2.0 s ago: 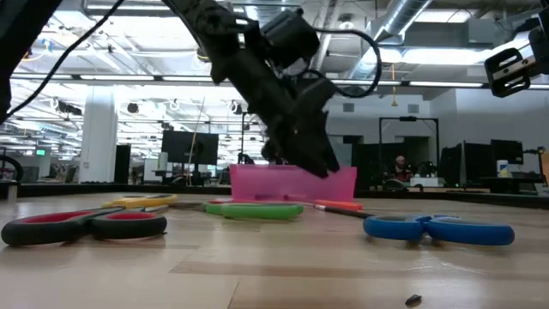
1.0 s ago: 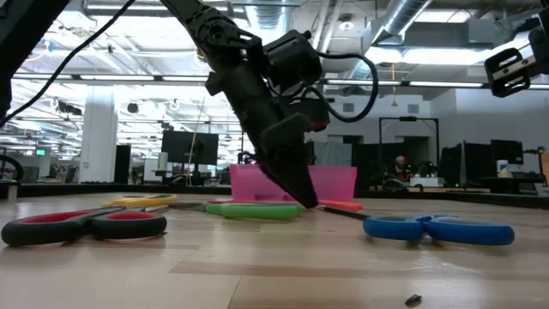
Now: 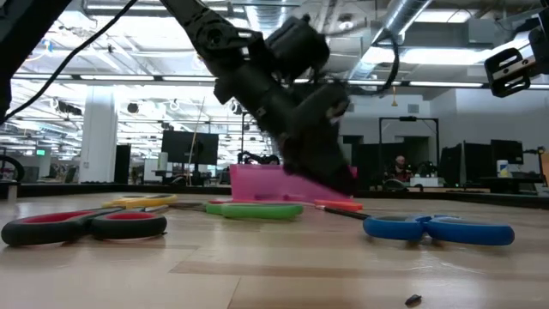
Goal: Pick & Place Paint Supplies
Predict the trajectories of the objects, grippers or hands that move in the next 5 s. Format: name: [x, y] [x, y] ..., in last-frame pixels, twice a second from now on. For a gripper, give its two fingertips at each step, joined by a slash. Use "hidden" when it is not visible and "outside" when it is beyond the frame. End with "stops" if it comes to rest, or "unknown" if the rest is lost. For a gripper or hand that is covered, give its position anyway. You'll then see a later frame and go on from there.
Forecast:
black-handled paintbrush: [345, 212] [335, 213] [346, 211] [348, 211] [349, 210] [349, 208] [334, 186] [282, 112] hidden hidden hidden
robot's left gripper: [356, 191]/[363, 186] [317, 222]/[325, 216] [313, 181]/[318, 177] [309, 207]/[311, 206] [294, 220]/[295, 219] [282, 225]/[282, 226] [284, 209]/[284, 209] [315, 84]/[315, 84] outside outside outside

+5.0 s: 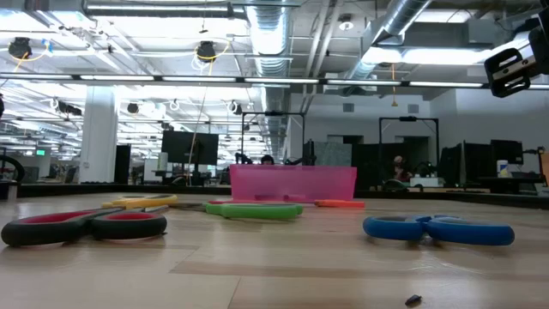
black-handled paintbrush: hidden hidden hidden [269, 167] [271, 194] stops
robot's left gripper: outside outside [269, 125]/[269, 125] [273, 168]/[273, 168] [271, 167]/[274, 166] [269, 87]/[279, 74] [156, 87]/[173, 80] [140, 132]/[167, 132] [106, 179]/[139, 175] [101, 205]/[133, 203] [98, 212]/[110, 212]

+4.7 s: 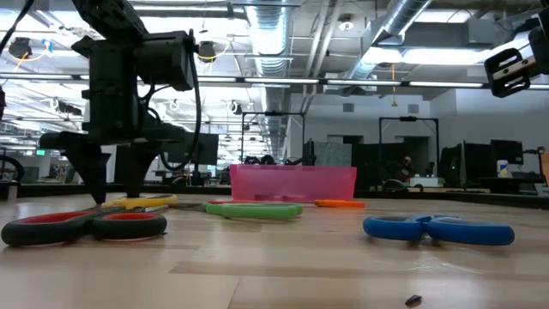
yellow scissors: [140, 202] [140, 200] [170, 162] [216, 51] [224, 20] hidden hidden hidden hidden hidden hidden
black and red scissors: [85, 226] [85, 226] [118, 226] stops
robot's left gripper: [94, 212]/[125, 212] [113, 211]/[116, 211] [146, 175]/[148, 174] [200, 79]/[201, 78] [214, 48]/[215, 46] outside outside outside outside outside outside

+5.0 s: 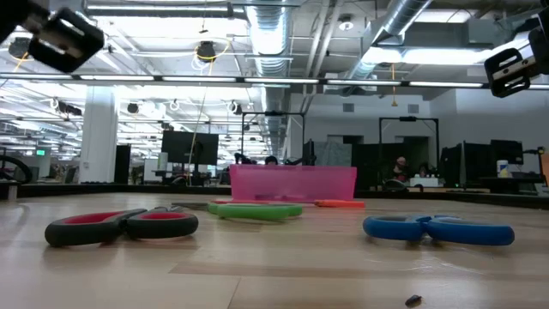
robot's left gripper: outside outside outside outside outside outside [339, 56]/[339, 56] [348, 108]/[348, 108] [440, 42]/[443, 37] outside [345, 37]/[345, 37]

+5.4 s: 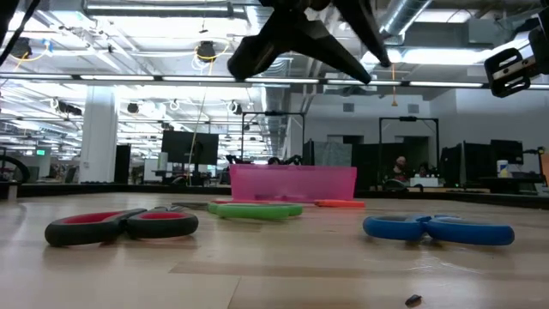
blue scissors: [438, 229] [438, 229] [438, 229] [424, 227] [404, 209] [386, 200] [382, 222] stops
robot's left gripper: [375, 69]/[389, 56] [359, 112]/[407, 76] [358, 201]/[399, 187] [352, 231]/[379, 226] [351, 234]/[354, 234] [351, 155]/[351, 155] [310, 149]/[310, 149] [339, 142]/[341, 141] [340, 98]/[341, 97] [397, 126]/[397, 126] [348, 147]/[366, 143]

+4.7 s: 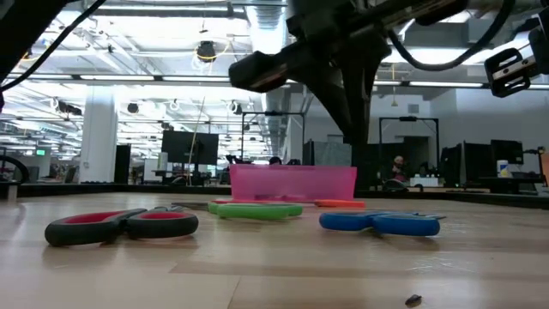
blue scissors: [382, 222] [376, 222] [373, 221] [376, 219] [356, 82] hidden hidden hidden hidden hidden hidden
robot's left gripper: [360, 140]/[361, 140] [331, 179]/[362, 174] [282, 247]/[306, 248] [300, 241]/[303, 241] [304, 67]/[307, 65] outside outside outside outside outside outside

